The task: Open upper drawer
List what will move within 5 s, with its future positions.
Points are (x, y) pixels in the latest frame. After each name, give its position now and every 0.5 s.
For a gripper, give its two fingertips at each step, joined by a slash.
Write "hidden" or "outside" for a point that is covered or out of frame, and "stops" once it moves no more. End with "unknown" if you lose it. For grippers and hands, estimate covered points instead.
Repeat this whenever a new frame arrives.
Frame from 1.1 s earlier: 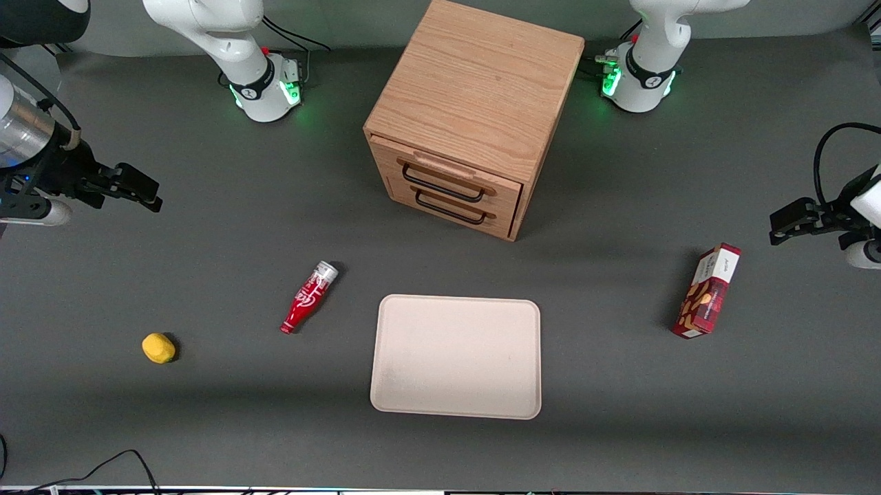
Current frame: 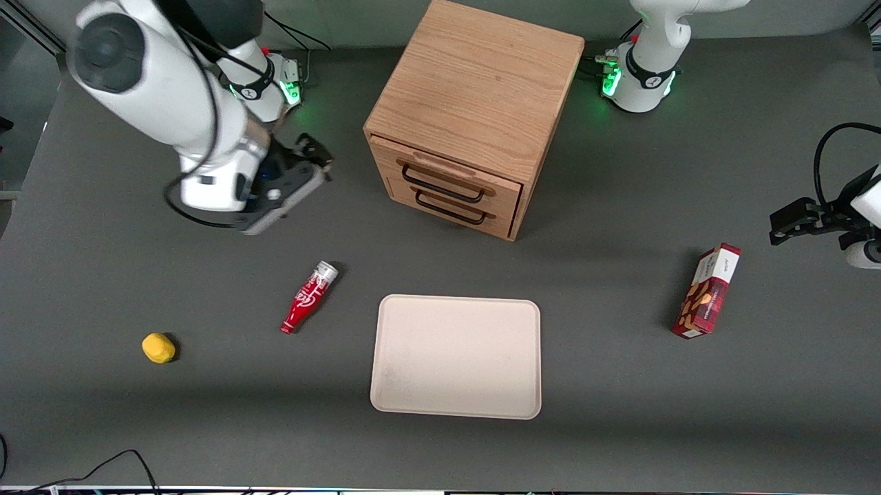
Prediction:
upper wooden drawer with black handle: (468, 129) (468, 129) (468, 130) (461, 144) (455, 158) (448, 174) (435, 201) (426, 219) stops
gripper: (282, 213)/(324, 180) (390, 233)/(413, 191) (420, 225)/(438, 185) (426, 228)/(443, 188) (421, 246)/(438, 207) (399, 277)/(421, 238) (380, 315)/(406, 276) (372, 330)/(397, 291) (371, 330)/(398, 291) (329, 327)/(363, 286) (148, 265)/(197, 248)

